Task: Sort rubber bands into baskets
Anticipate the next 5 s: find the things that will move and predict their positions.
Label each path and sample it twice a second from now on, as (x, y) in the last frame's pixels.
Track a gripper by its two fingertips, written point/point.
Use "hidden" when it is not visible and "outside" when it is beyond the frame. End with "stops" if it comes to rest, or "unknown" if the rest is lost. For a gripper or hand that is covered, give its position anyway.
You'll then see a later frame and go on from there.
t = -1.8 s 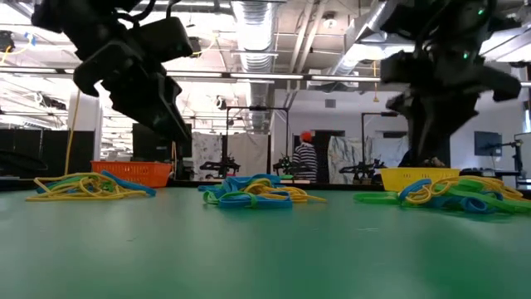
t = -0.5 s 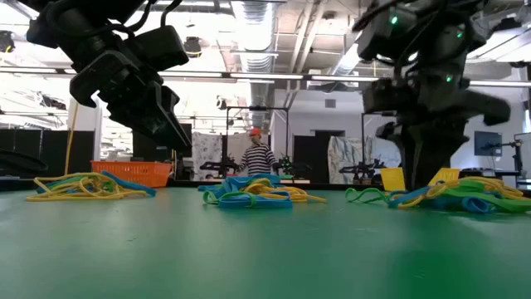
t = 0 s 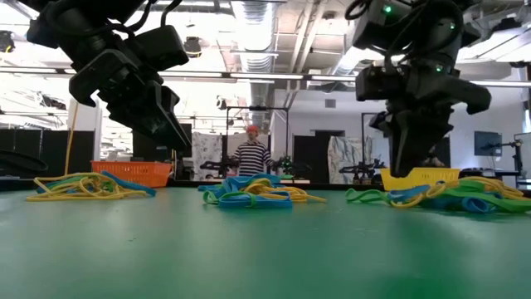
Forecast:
blue rubber band: (408, 194) (408, 194) (408, 194) (406, 190) (433, 167) (504, 125) hidden hidden hidden hidden hidden
robot's left gripper: (188, 149)/(184, 149) (187, 150)/(183, 150) (187, 150)/(183, 150) (188, 149)/(183, 149) (192, 146)/(187, 147) (195, 144)/(190, 146) (204, 136)/(200, 138) (206, 138)/(203, 139) (209, 134)/(206, 134) stops
robot's right gripper: (399, 176)/(393, 177) (402, 191)/(396, 190) (402, 197)/(397, 197) (403, 200)/(403, 199) (394, 153)/(394, 153) (485, 103)/(485, 103) outside outside outside (471, 136)/(465, 134) (448, 177)/(442, 175)

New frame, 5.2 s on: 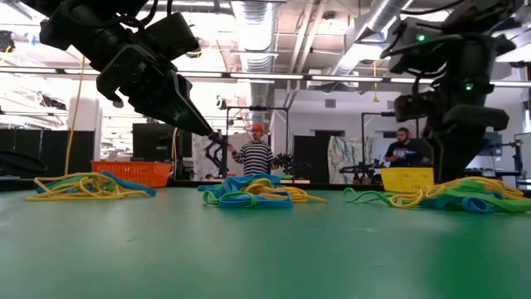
robot's left gripper: (210, 133)/(206, 133) (209, 133)/(206, 133) (209, 134)/(206, 134) (209, 134)/(205, 135) (209, 134)/(205, 135) (209, 133)/(206, 134) (209, 134)/(206, 134) (209, 133)/(206, 134) (206, 137)/(204, 138) (200, 143)/(199, 143) (201, 142)/(200, 142)
robot's right gripper: (444, 188)/(438, 187) (445, 201)/(441, 200) (431, 163)/(430, 163) (491, 112)/(491, 112) outside outside outside outside (442, 76)/(428, 86) (314, 126)/(307, 126) (274, 175)/(270, 170)

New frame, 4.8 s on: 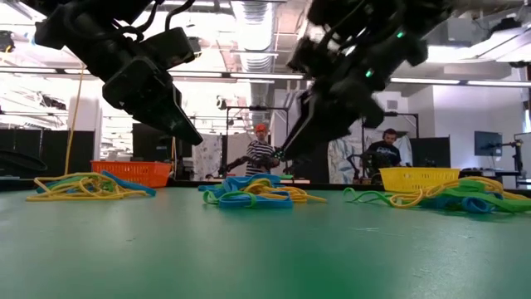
blue rubber band: (252, 180) (251, 181) (278, 170) (437, 121) hidden hidden hidden hidden hidden hidden hidden
robot's right gripper: (286, 156)/(282, 153) (275, 185)/(273, 182) (298, 156)/(298, 156) (435, 80)/(435, 80) outside outside outside outside (401, 54)/(388, 67) (314, 124)/(309, 126) (280, 155)/(275, 158)

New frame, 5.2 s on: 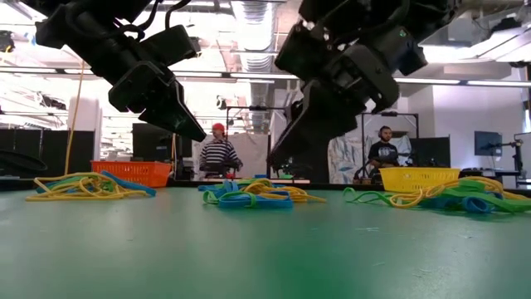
blue rubber band: (256, 202) (256, 202) (256, 202) (256, 202) (266, 192) (306, 126) hidden hidden hidden hidden hidden
robot's right gripper: (275, 157)/(268, 161) (276, 185)/(270, 187) (282, 196)/(276, 196) (283, 216)/(278, 215) (278, 205)/(278, 205) (313, 101)/(313, 101) (423, 74)/(422, 74) outside outside outside outside

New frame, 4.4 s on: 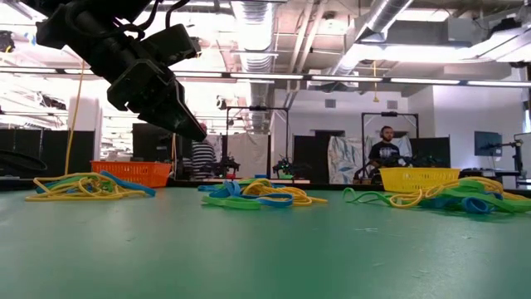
robot's left gripper: (205, 138)/(204, 139) (205, 137)/(204, 139) (208, 134)/(208, 135) (211, 130)/(211, 131) (213, 132)/(214, 133) (213, 133)/(214, 134) (211, 135)/(212, 136) (211, 135)/(211, 137) (209, 137)/(210, 139) (206, 141)/(206, 142) (206, 141)/(206, 142)
robot's right gripper: outside outside outside outside (500, 51)/(496, 53) (413, 60)/(417, 58) (377, 78)/(380, 74) (332, 105)/(336, 105) (275, 140)/(280, 142) (276, 168)/(282, 168) (270, 183)/(276, 184)

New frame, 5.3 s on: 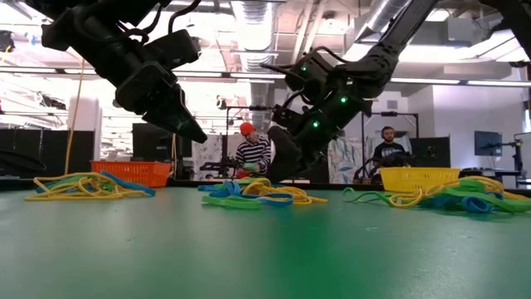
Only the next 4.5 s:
blue rubber band: (270, 187) (270, 187) (309, 171) (374, 143) (439, 116) (514, 103) hidden hidden hidden hidden
robot's right gripper: (266, 182)/(272, 183) (265, 195)/(270, 195) (268, 193)/(268, 193) (300, 152)/(300, 152) (418, 100)/(417, 100) outside outside outside outside outside

